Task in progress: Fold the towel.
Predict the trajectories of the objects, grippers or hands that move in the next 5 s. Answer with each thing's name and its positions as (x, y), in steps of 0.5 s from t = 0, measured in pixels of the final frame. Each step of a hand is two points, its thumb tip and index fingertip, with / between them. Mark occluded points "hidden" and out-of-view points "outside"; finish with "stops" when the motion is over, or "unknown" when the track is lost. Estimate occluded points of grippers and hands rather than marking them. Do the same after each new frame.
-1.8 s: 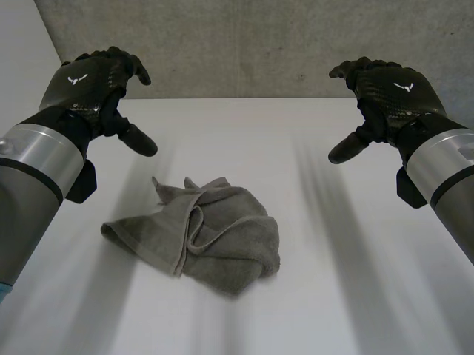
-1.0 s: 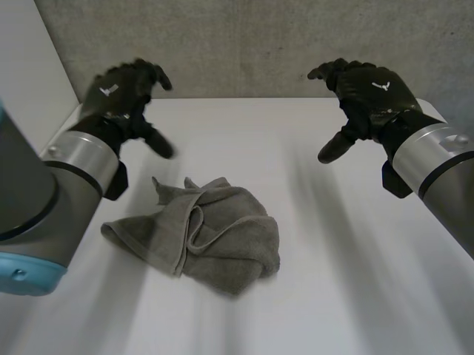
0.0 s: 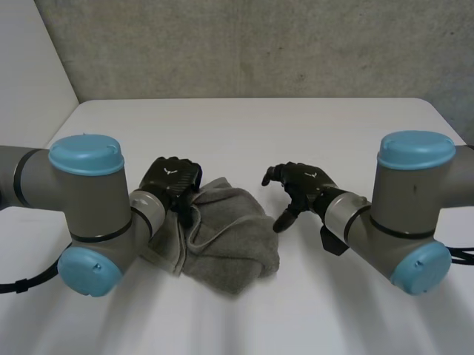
gray towel: (206, 232) (208, 231) (211, 238) (209, 38) (227, 150) (238, 217) (237, 217) (230, 217) (218, 216) (210, 212) (201, 208)
left robot hand: (189, 225)/(196, 190) (186, 203)/(196, 165) (199, 212)/(208, 191) outside outside (176, 230)/(189, 198) (162, 224)/(171, 198) (144, 200)/(149, 181) (131, 181)/(138, 167) (132, 211)/(142, 193) (133, 241)/(147, 219)
right robot hand: (276, 229)/(264, 184) (259, 228)/(248, 195) (246, 220)/(238, 206) outside outside (254, 217)/(231, 175) (251, 217)/(231, 180) (236, 217)/(221, 193) (224, 210)/(213, 198) (221, 201)/(210, 187) (219, 192)/(207, 176)

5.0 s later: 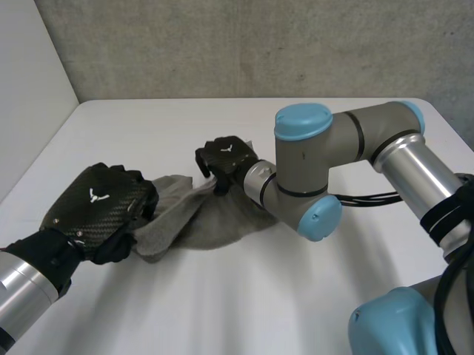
gray towel: (201, 208) (216, 109) (213, 89) (203, 172) (203, 181) (214, 186) (216, 148) (211, 105) (204, 122) (211, 158) (218, 185)
left robot hand: (133, 241)/(147, 219) (70, 126)/(77, 105) (80, 24)/(84, 6) (131, 168)/(138, 155) (108, 215)/(113, 198) (100, 206)/(106, 188) (59, 117)/(61, 93) (55, 44)/(56, 21) (80, 106)/(85, 90) (97, 137)/(103, 121) (108, 149)/(114, 132)
right robot hand: (219, 192)/(207, 176) (286, 41)/(278, 18) (300, 10)/(292, 1) (272, 188)/(256, 173) (303, 209)/(288, 190) (322, 223)/(309, 210) (364, 126)/(345, 106) (355, 45)/(343, 23) (324, 109)/(307, 93) (323, 146)/(305, 131) (326, 164)/(306, 145)

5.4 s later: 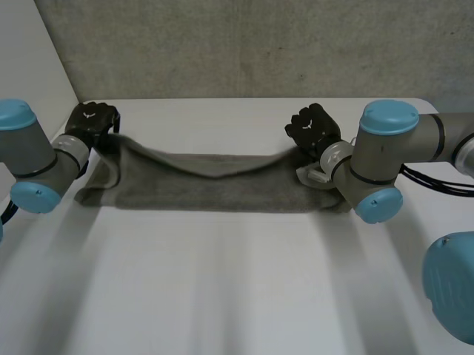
gray towel: (215, 180) (216, 179) (217, 174) (217, 169) (217, 171) (218, 176) (218, 178) (218, 178) (227, 177) (275, 185) (221, 188)
left robot hand: (108, 150)/(116, 132) (102, 146)/(110, 107) (98, 144)/(105, 108) (95, 143)/(100, 115) (92, 138)/(95, 97) (88, 140)/(90, 98) (89, 160)/(94, 119) (96, 192)/(104, 152) (101, 190)/(109, 147) (109, 179)/(116, 131) (143, 170)/(151, 119)
right robot hand: (316, 163)/(290, 134) (322, 145)/(288, 110) (330, 141)/(291, 105) (338, 141)/(296, 104) (340, 141)/(301, 105) (342, 154)/(304, 112) (345, 179)/(320, 139) (345, 213)/(337, 188) (371, 190)/(363, 172) (381, 160)/(367, 138) (202, 204)/(176, 167)

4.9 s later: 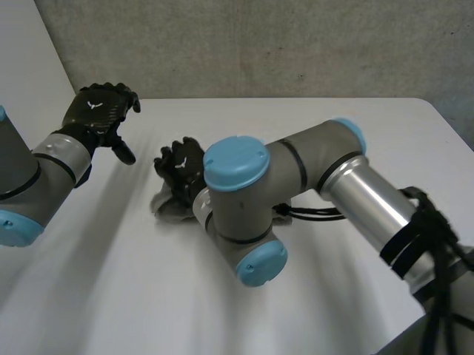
gray towel: (221, 188) (221, 189) (220, 189) (212, 189) (212, 189) (214, 188) (225, 191) (254, 206) (233, 208) (229, 209) (230, 211)
left robot hand: (132, 162)/(138, 111) (189, 204)/(202, 153) (174, 192)/(182, 148) (146, 192)/(150, 149) (139, 216)/(155, 179) (142, 214)/(158, 186) (145, 206)/(162, 176) (150, 189)/(163, 138) (161, 165)/(165, 111) (174, 184)/(177, 134) (193, 224)/(199, 178)
right robot hand: (182, 203)/(158, 169) (279, 212)/(249, 160) (284, 245)/(256, 189) (280, 246)/(258, 202) (280, 235)/(260, 193) (280, 231)/(263, 195) (297, 225)/(280, 192) (324, 211)/(300, 177) (243, 208)/(214, 165) (237, 224)/(211, 172) (259, 227)/(243, 171)

